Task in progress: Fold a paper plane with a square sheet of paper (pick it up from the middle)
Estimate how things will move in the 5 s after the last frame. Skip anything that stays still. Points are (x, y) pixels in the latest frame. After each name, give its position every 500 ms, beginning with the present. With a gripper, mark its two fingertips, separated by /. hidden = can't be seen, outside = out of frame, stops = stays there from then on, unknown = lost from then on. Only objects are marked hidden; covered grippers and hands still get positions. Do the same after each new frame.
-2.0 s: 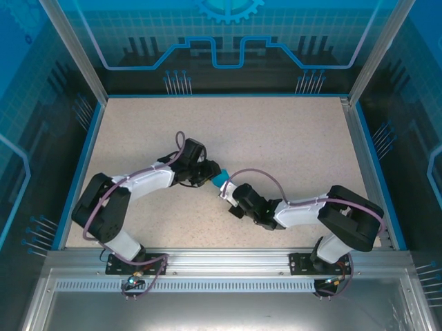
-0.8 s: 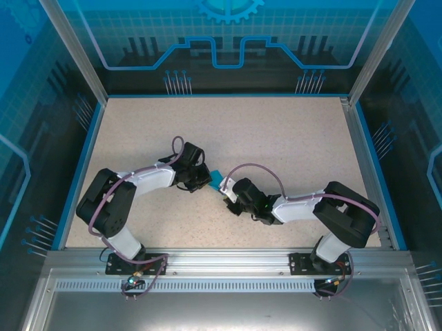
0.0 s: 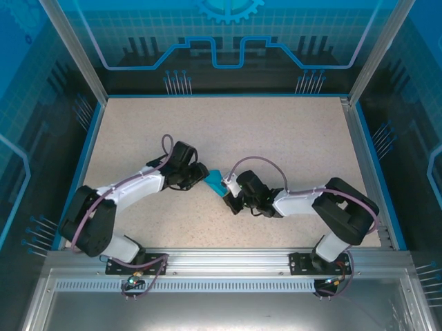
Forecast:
robot's left gripper: (197, 181)/(205, 175) (191, 184)/(199, 179) (195, 185)/(201, 180) (209, 187)/(214, 184) (220, 188)/(225, 185) (225, 185)/(230, 182) (228, 184)/(232, 182) stops
robot's right gripper: (225, 197)/(225, 197) (224, 197)/(224, 197) (226, 194)/(226, 194) (229, 195)/(229, 195) (231, 195)/(231, 195) (231, 195)/(231, 195) (232, 195)/(233, 195) (237, 200)/(237, 200) (239, 201)/(244, 203) (241, 202)/(245, 203) (245, 197)/(246, 198)

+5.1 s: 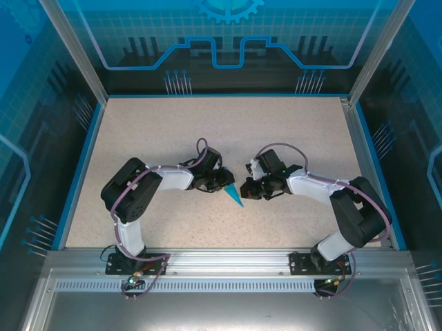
robot's left gripper: (228, 184)/(232, 182) (228, 184)/(232, 182) (228, 184)/(232, 182) (228, 184)/(231, 182) (229, 185)/(232, 183) (229, 185)/(232, 183) (229, 185)/(233, 182) (226, 180)/(232, 177) (228, 185)/(234, 183) (227, 184)/(232, 182) (222, 177)/(227, 174)
robot's right gripper: (241, 196)/(241, 196) (232, 201)/(232, 201) (236, 201)/(236, 201) (237, 203)/(237, 203) (244, 210)/(244, 210) (233, 196)/(234, 196) (234, 199)/(234, 199) stops

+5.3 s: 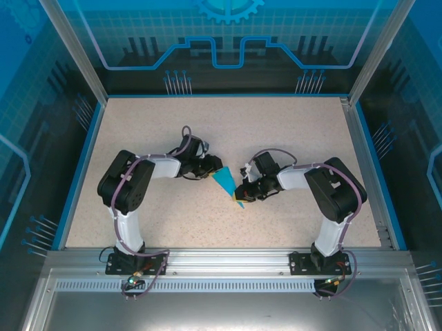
robot's left gripper: (216, 170)/(221, 167) (206, 163)/(212, 159) (226, 175)/(232, 173) (227, 184)/(233, 182) (228, 185)/(233, 182) (228, 184)/(232, 183) (228, 184)/(232, 183) (228, 184)/(232, 182) (228, 184)/(233, 182) (233, 182)/(239, 180) (231, 185)/(236, 183)
robot's right gripper: (235, 200)/(235, 200) (236, 201)/(236, 201) (236, 201)/(236, 201) (236, 201)/(236, 201) (235, 196)/(235, 196) (235, 200)/(236, 200) (244, 209)/(245, 210) (241, 197)/(242, 198) (237, 199)/(237, 199) stops

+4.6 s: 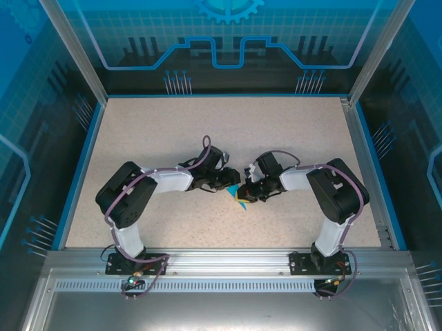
robot's left gripper: (234, 184)/(240, 181) (230, 185)/(235, 182) (220, 176)/(226, 173) (204, 165)/(210, 161) (211, 170)/(223, 165) (224, 185)/(243, 179) (223, 188)/(240, 182) (216, 193)/(226, 189) (216, 193)/(223, 190) stops
robot's right gripper: (237, 200)/(237, 200) (237, 200)/(237, 200) (242, 203)/(242, 203) (243, 204)/(243, 204) (248, 186)/(252, 187) (254, 187)/(261, 188) (251, 191)/(257, 192) (246, 188)/(252, 189) (238, 190)/(245, 191) stops

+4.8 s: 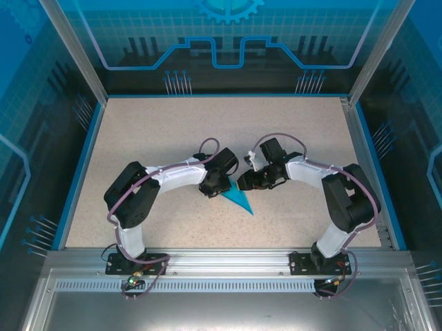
blue folded paper plane: (233, 192) (233, 192) (233, 192) (233, 192) (234, 192) (234, 191) (239, 176) (242, 170) (242, 172) stops
robot's left gripper: (215, 193)/(222, 191) (215, 193)/(222, 191) (215, 193)/(222, 190) (215, 193)/(222, 190) (215, 193)/(222, 190) (216, 193)/(223, 190) (206, 182)/(215, 178) (192, 184)/(202, 178) (191, 183)/(200, 178) (180, 175)/(192, 169) (133, 169)/(156, 157)
robot's right gripper: (238, 188)/(245, 188) (236, 193)/(245, 193) (234, 196)/(242, 195) (234, 194)/(244, 192) (235, 196)/(242, 195) (237, 201)/(241, 199) (246, 184)/(246, 184) (244, 182)/(247, 181) (243, 182)/(249, 181) (241, 175)/(255, 174) (291, 154)/(315, 156)

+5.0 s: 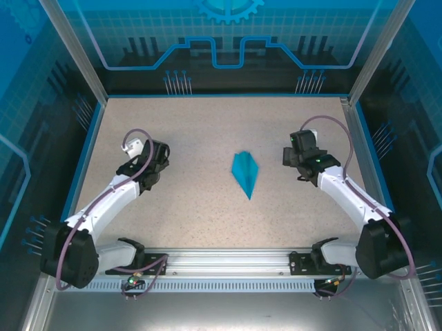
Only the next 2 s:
robot's left gripper: (132, 169)/(155, 156) (129, 164)/(153, 158) (139, 160)/(163, 158) stops
robot's right gripper: (291, 154)/(316, 156) (294, 159)/(315, 159) (284, 159)/(305, 155) stops

